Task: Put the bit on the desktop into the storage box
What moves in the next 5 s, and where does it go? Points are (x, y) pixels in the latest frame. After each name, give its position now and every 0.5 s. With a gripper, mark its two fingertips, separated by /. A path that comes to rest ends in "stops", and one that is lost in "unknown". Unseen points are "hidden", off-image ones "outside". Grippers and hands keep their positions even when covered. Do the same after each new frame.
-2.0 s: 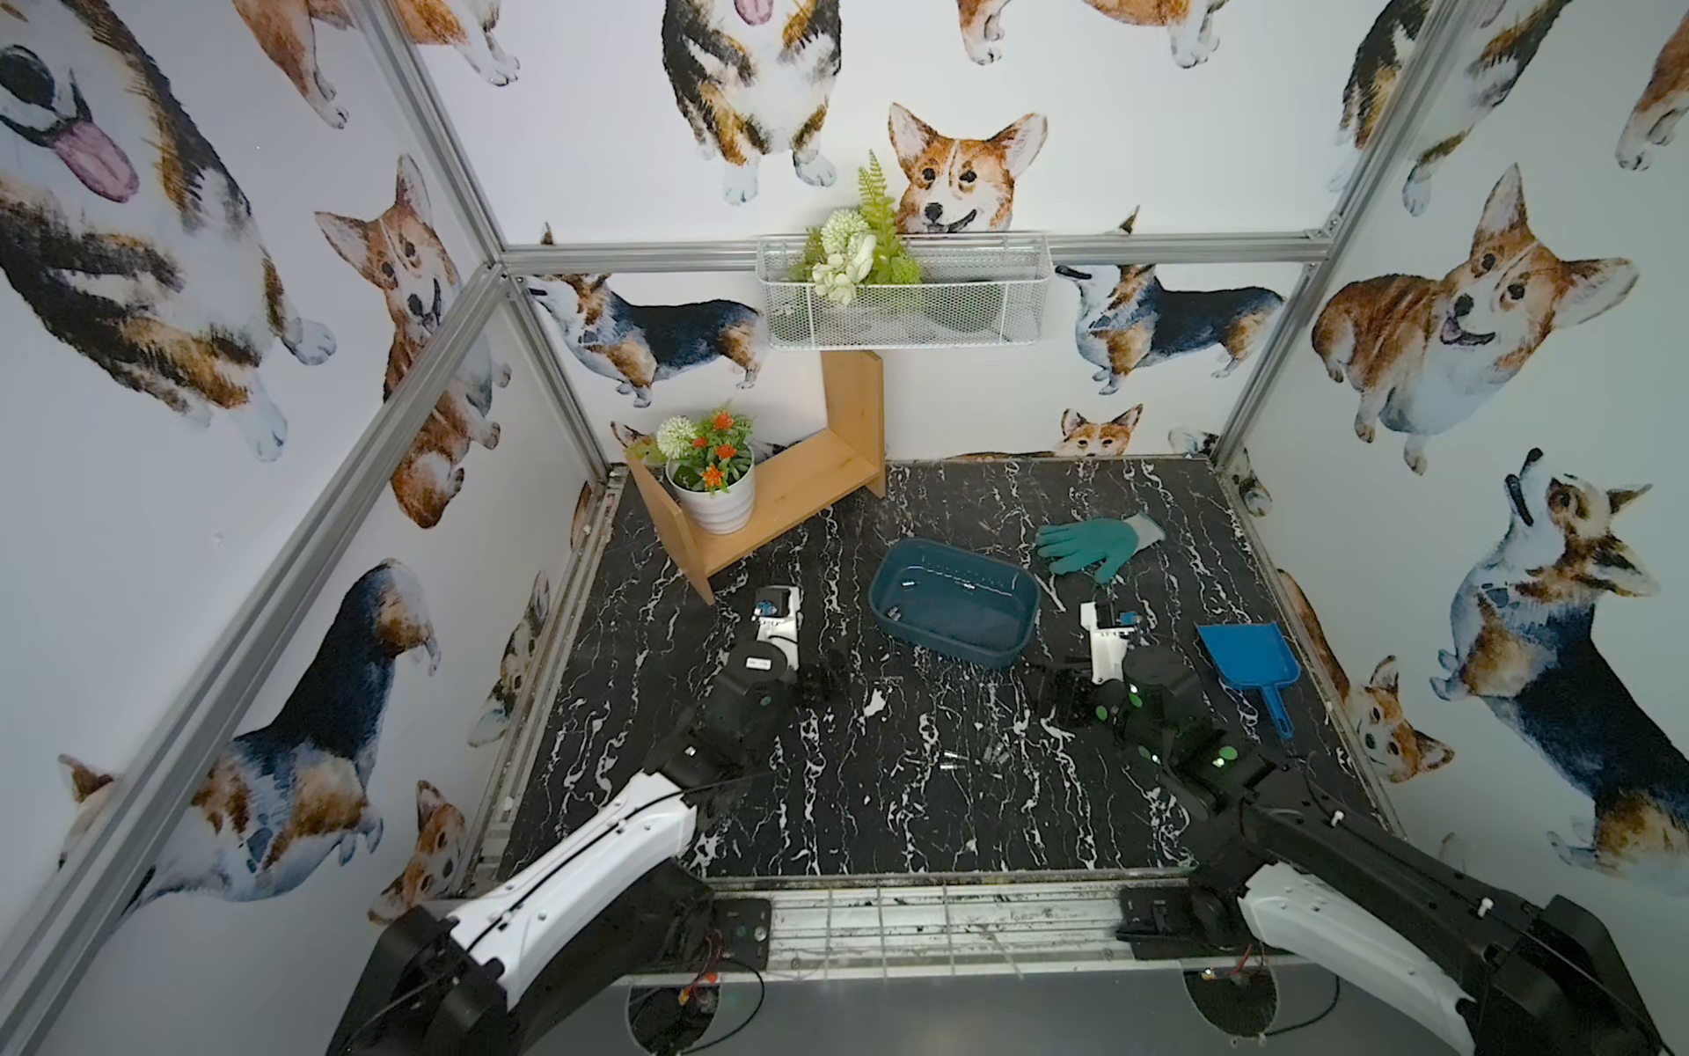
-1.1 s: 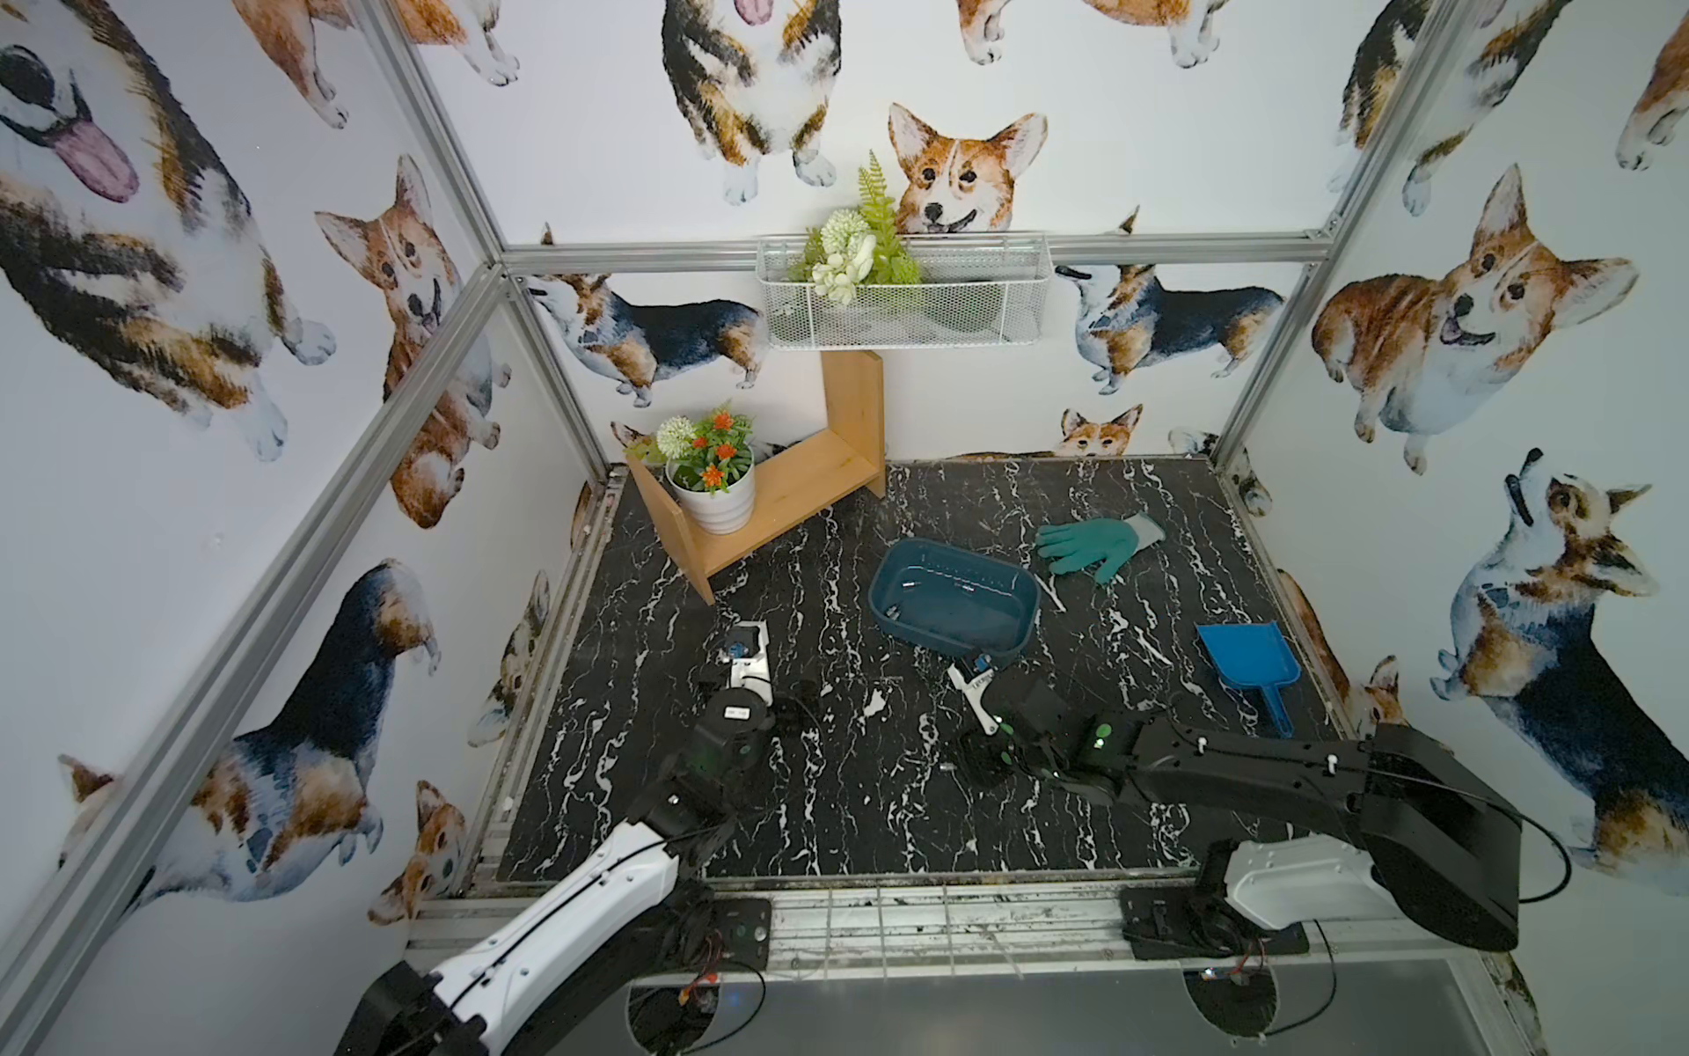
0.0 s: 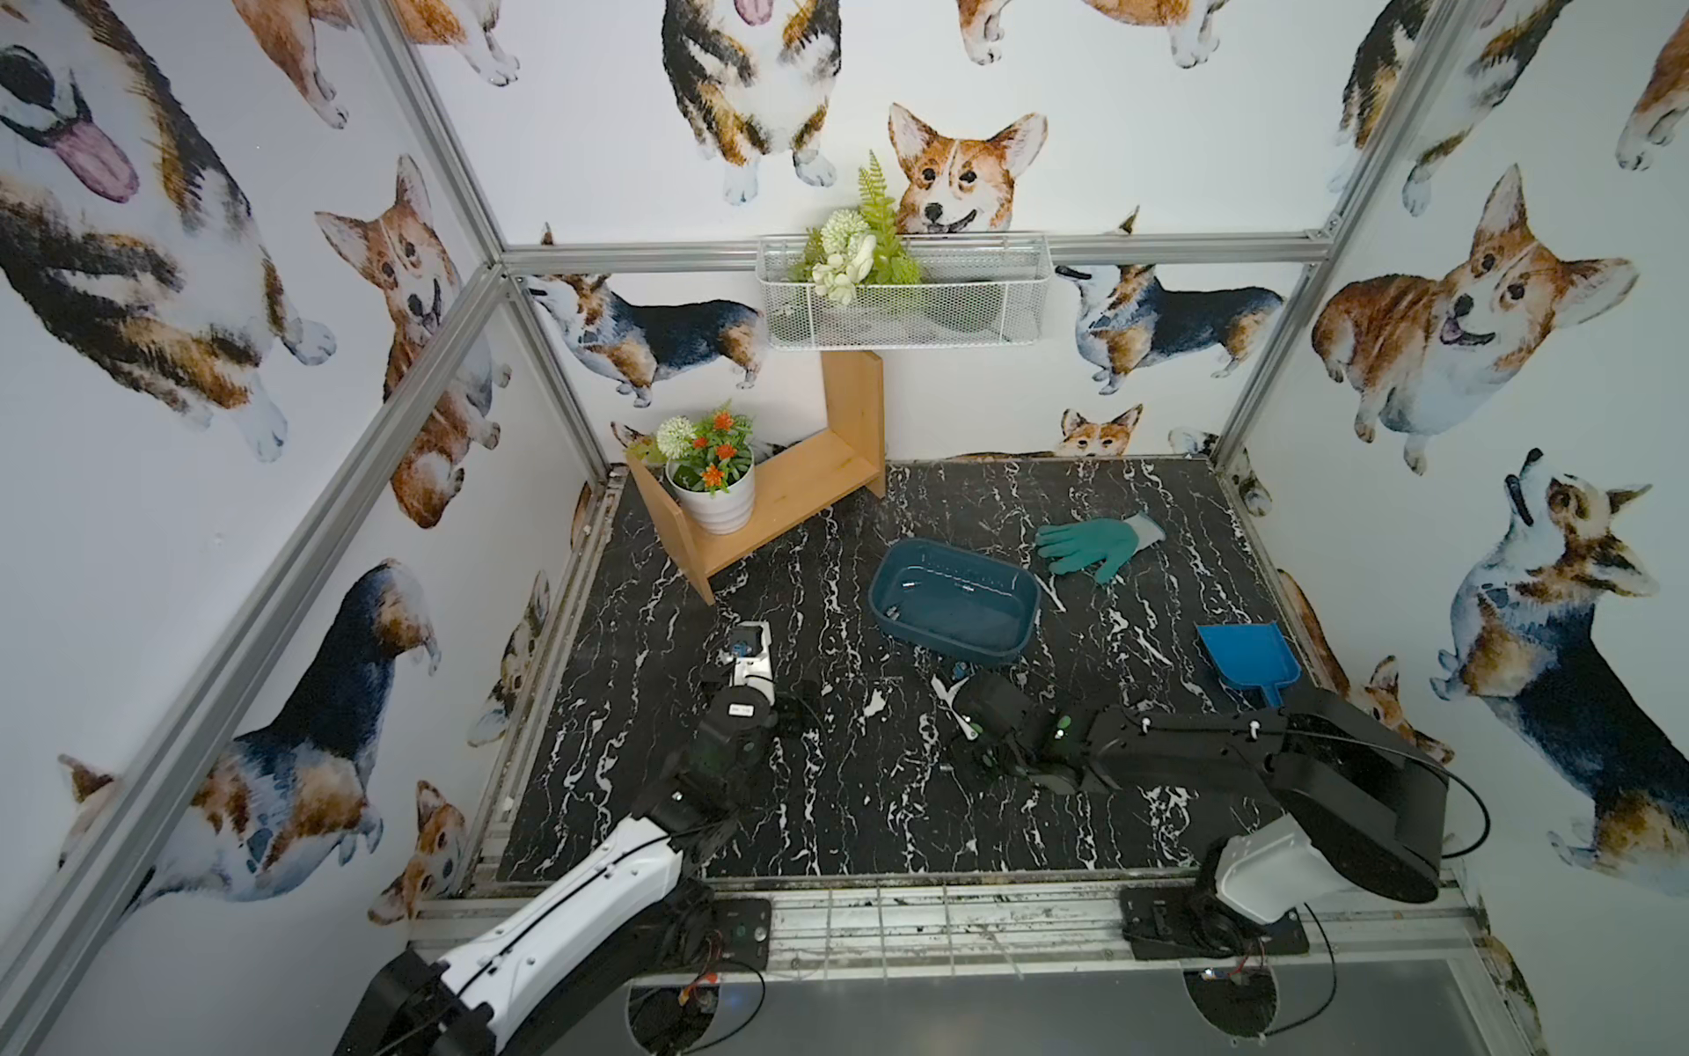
small silver bit: (953, 758) (953, 758) (953, 758) (953, 757) (953, 745) (963, 672) (983, 611) stops
left gripper: (710, 689)/(805, 700) (713, 689)/(805, 700) (713, 689)/(805, 700) (713, 689)/(805, 700) (713, 689)/(805, 700) (714, 686)/(805, 700) (719, 686)/(808, 700) (723, 686)/(813, 705) (742, 671)/(829, 700) (834, 684)/(900, 739) (896, 716)/(931, 774)
right gripper: (950, 766)/(961, 744) (950, 766)/(958, 747) (950, 765)/(958, 750) (950, 762)/(955, 752) (950, 750)/(956, 740) (961, 677)/(966, 666) (982, 617)/(985, 602) (971, 612)/(974, 578) (1032, 689)/(1035, 642) (1056, 702)/(1053, 642) (1063, 699)/(1057, 637)

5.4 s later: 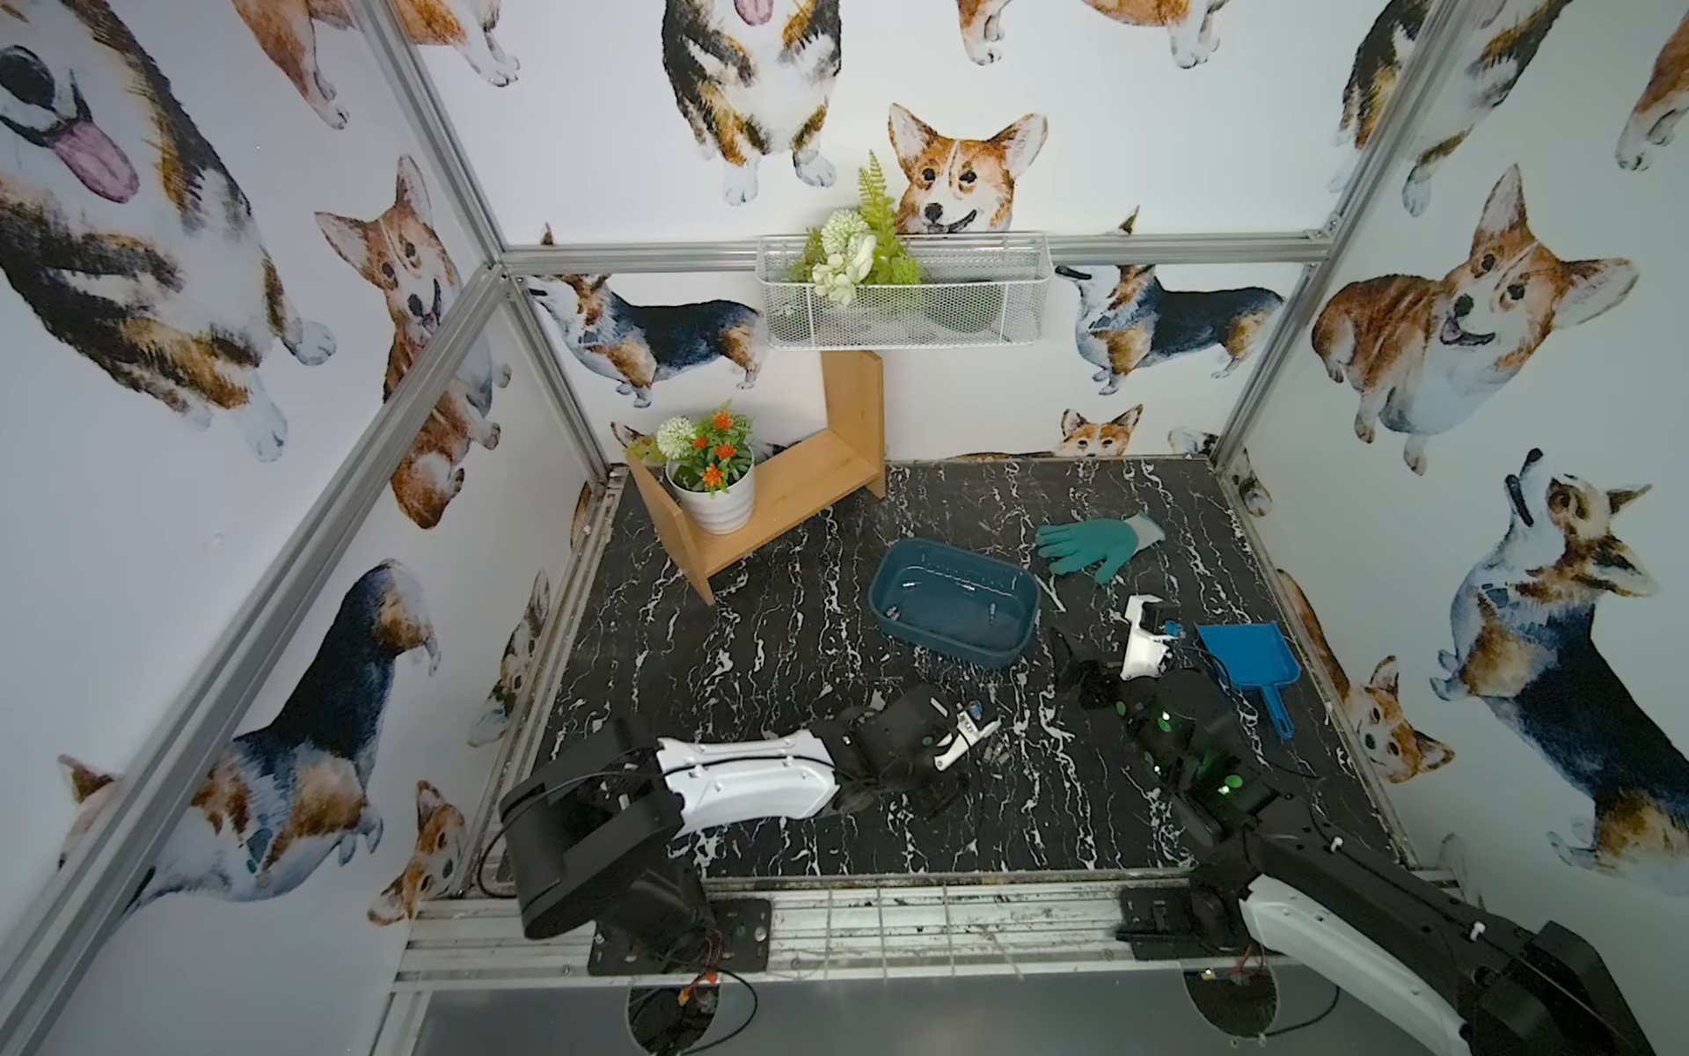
small silver bit: (961, 795) (961, 795) (961, 795) (961, 795) (961, 795) (961, 795) hidden hidden hidden (903, 615) (903, 615)
left gripper: (945, 742)/(955, 803) (952, 763)/(955, 803) (955, 772)/(958, 803) (956, 778)/(958, 802) (958, 783)/(958, 801) (960, 789)/(958, 800) (952, 721)/(954, 729) (942, 642)/(950, 648) (920, 593)/(946, 602) (828, 617)/(893, 635) (734, 669)/(821, 684)
right gripper: (1069, 697)/(1061, 634) (1069, 697)/(1061, 634) (1069, 697)/(1061, 634) (1069, 697)/(1061, 634) (1069, 697)/(1061, 634) (1069, 697)/(1061, 634) (1070, 698)/(1062, 635) (1071, 699)/(1063, 636) (1070, 698)/(1062, 635) (1062, 700)/(1058, 638) (1033, 733)/(1034, 680)

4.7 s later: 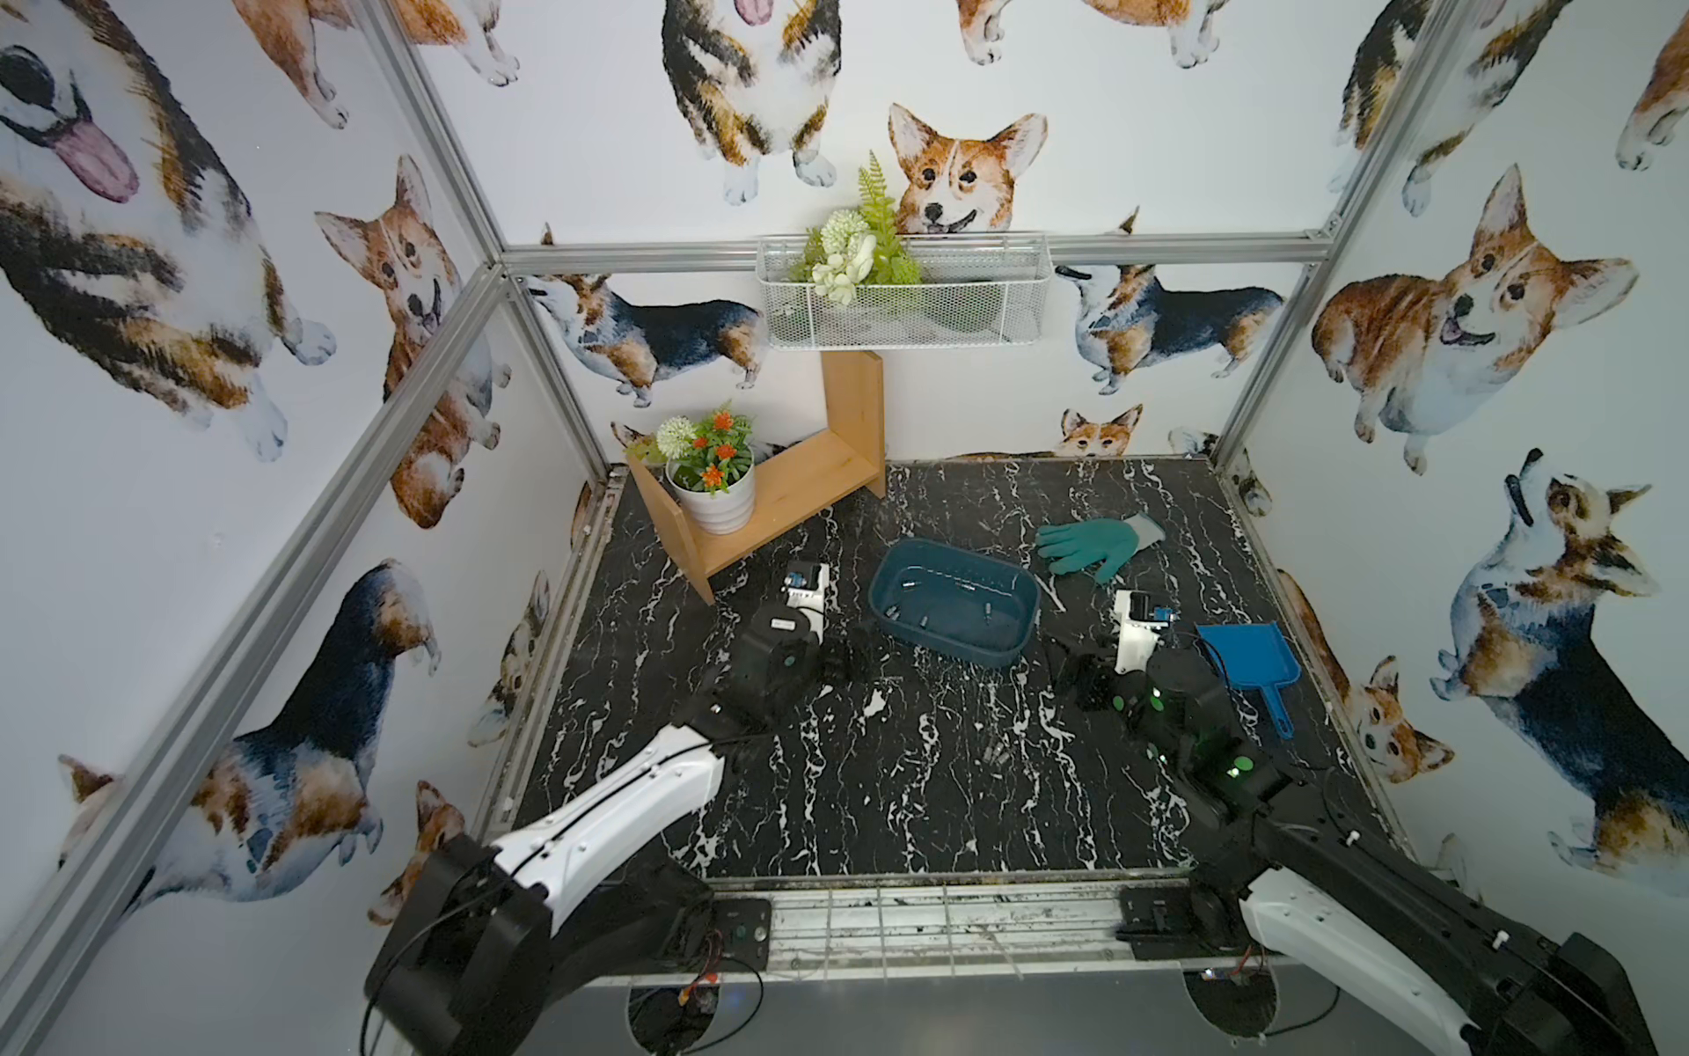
left gripper: (781, 636)/(860, 657) (711, 685)/(802, 697) stops
right gripper: (1058, 702)/(1056, 642) (1021, 749)/(1023, 700) (1009, 771)/(1012, 733) (1010, 778)/(1013, 745) (1009, 777)/(1011, 747) (1009, 776)/(1011, 748) (1011, 776)/(1013, 750) (1011, 774)/(1013, 755) (1011, 771)/(1013, 760) (1008, 766)/(1011, 755) (1005, 663)/(1008, 652)

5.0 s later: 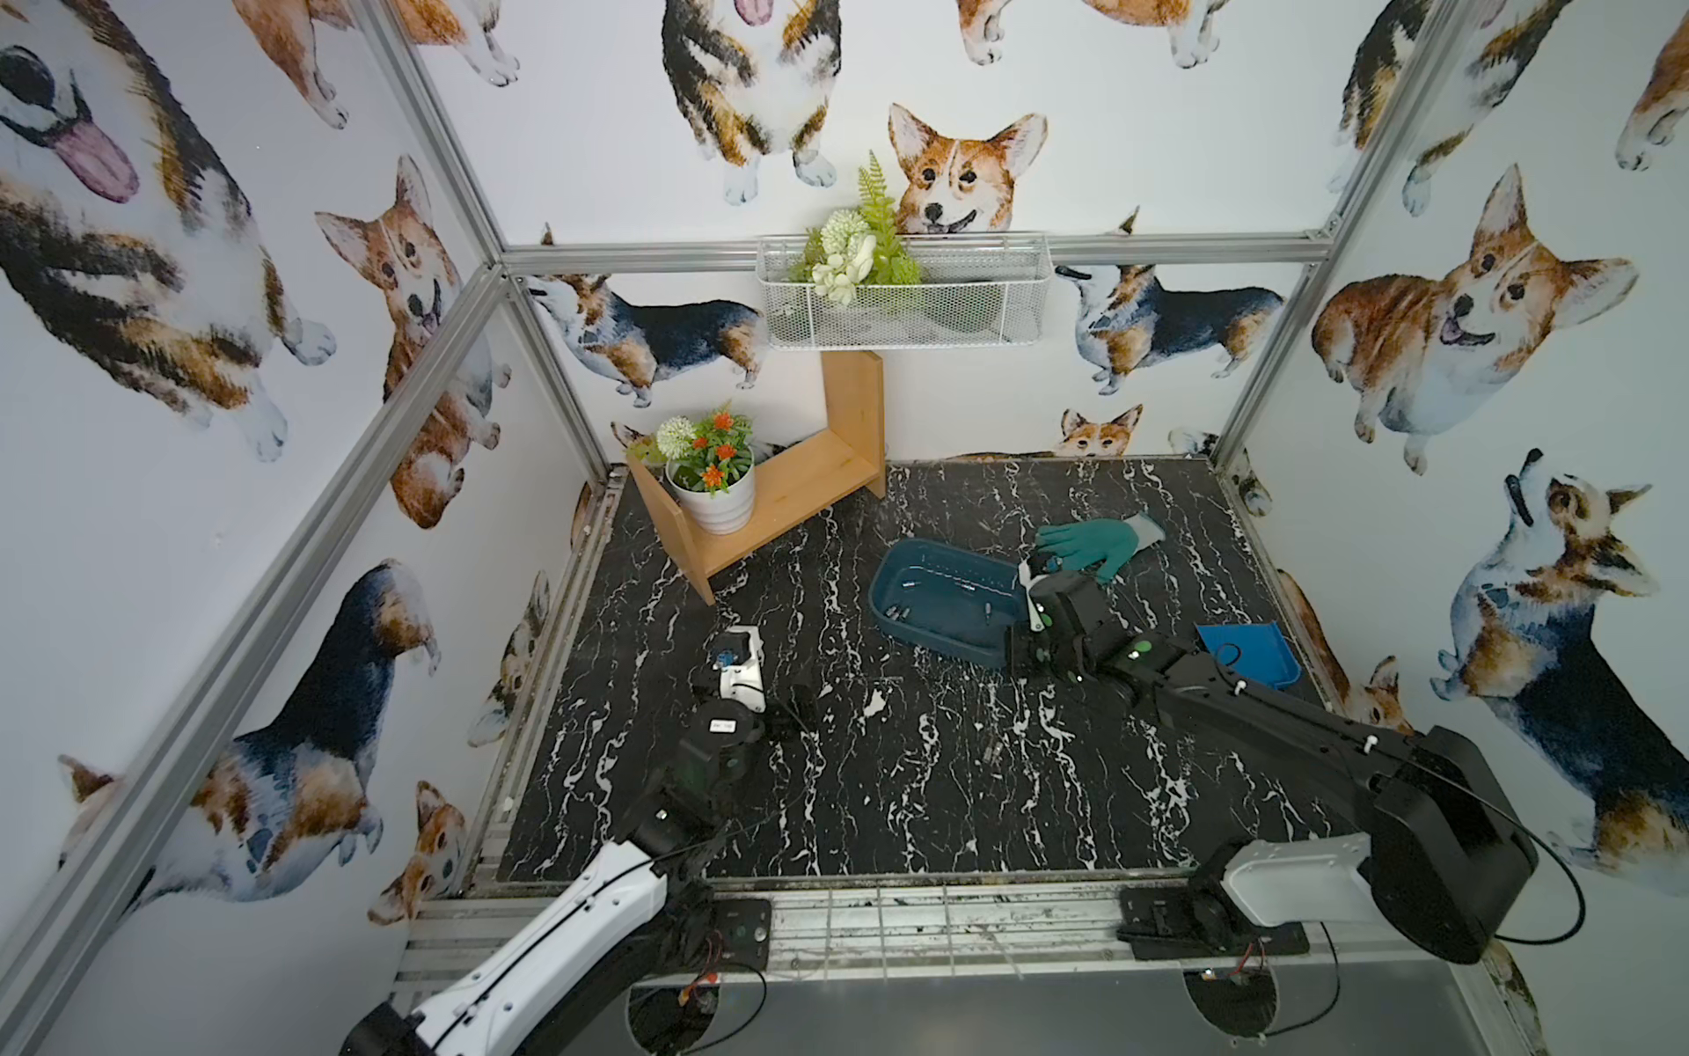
right gripper: (1005, 663)/(1008, 652) (984, 611)/(986, 595) (977, 614)/(980, 584) (1016, 699)/(1019, 665) (995, 755)/(998, 723) (995, 762)/(998, 736) (997, 765)/(1000, 739) (1000, 766)/(1003, 744) stops

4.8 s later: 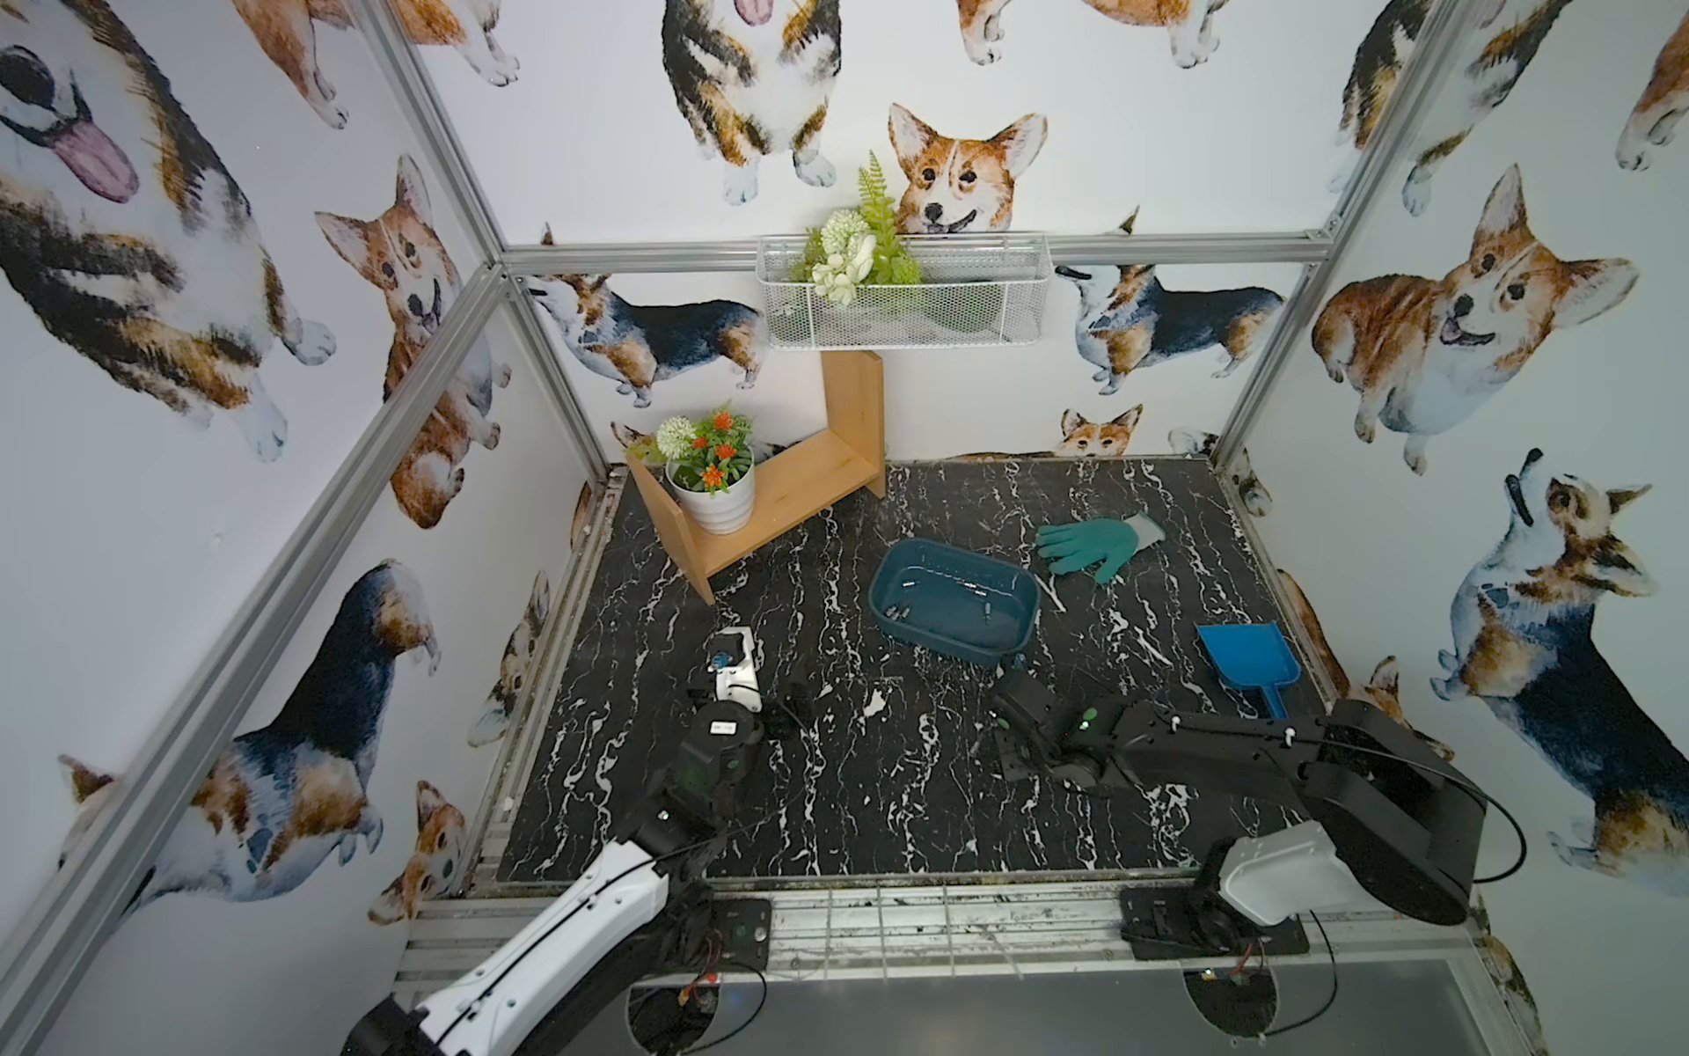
right gripper: (1003, 763)/(1005, 752) (1005, 765)/(1007, 754) (1004, 762)/(1007, 752) (999, 722)/(1002, 712) (974, 627)/(977, 616) (964, 620)/(967, 597) (965, 705)/(968, 679) (974, 755)/(976, 729) (974, 761)/(976, 738) stops

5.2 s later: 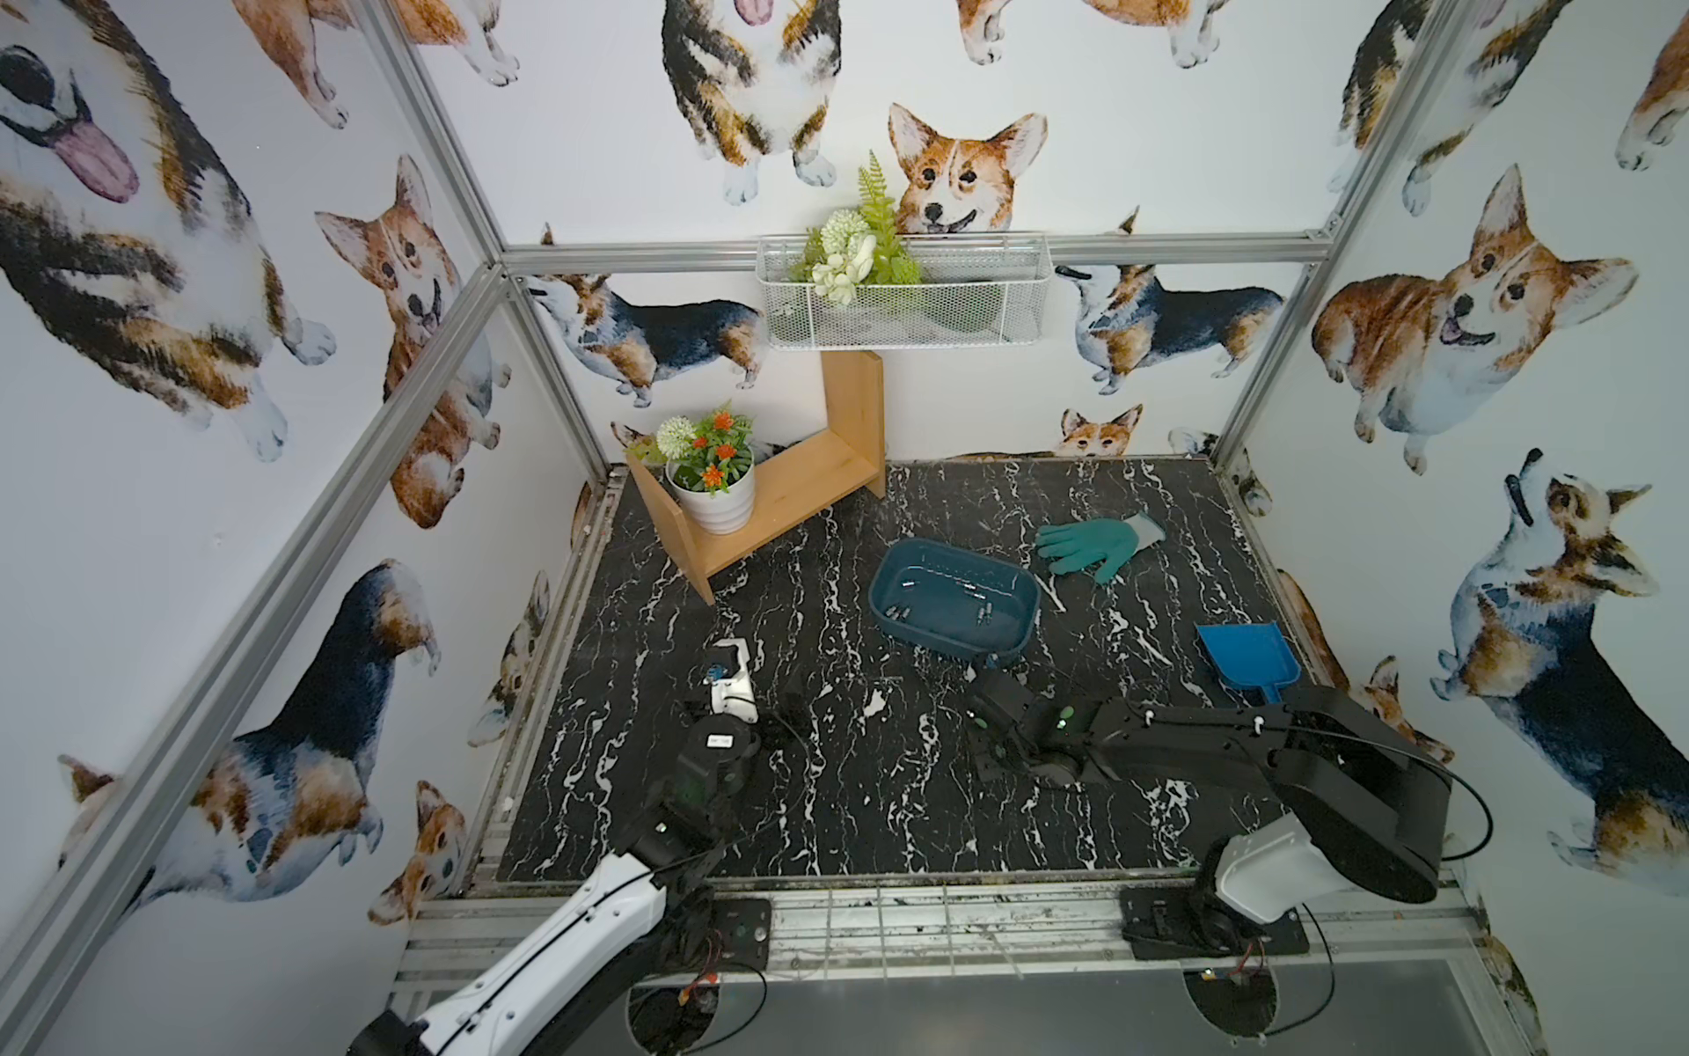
left gripper: (691, 705)/(786, 713) (691, 705)/(786, 713) (691, 705)/(786, 713) (691, 705)/(786, 713) (691, 705)/(786, 713) (694, 705)/(789, 713) (720, 686)/(811, 705) (685, 656)/(778, 666) (634, 664)/(728, 662) (657, 636)/(747, 639) (657, 636)/(747, 639)
right gripper: (979, 763)/(982, 752) (979, 763)/(982, 752) (977, 750)/(980, 740) (983, 669)/(985, 658) (963, 609)/(966, 597) (982, 618)/(984, 581) (1053, 671)/(1052, 616) (1083, 686)/(1077, 623) (1107, 700)/(1107, 642) (1116, 675)/(1148, 634) (1124, 663)/(1169, 634)

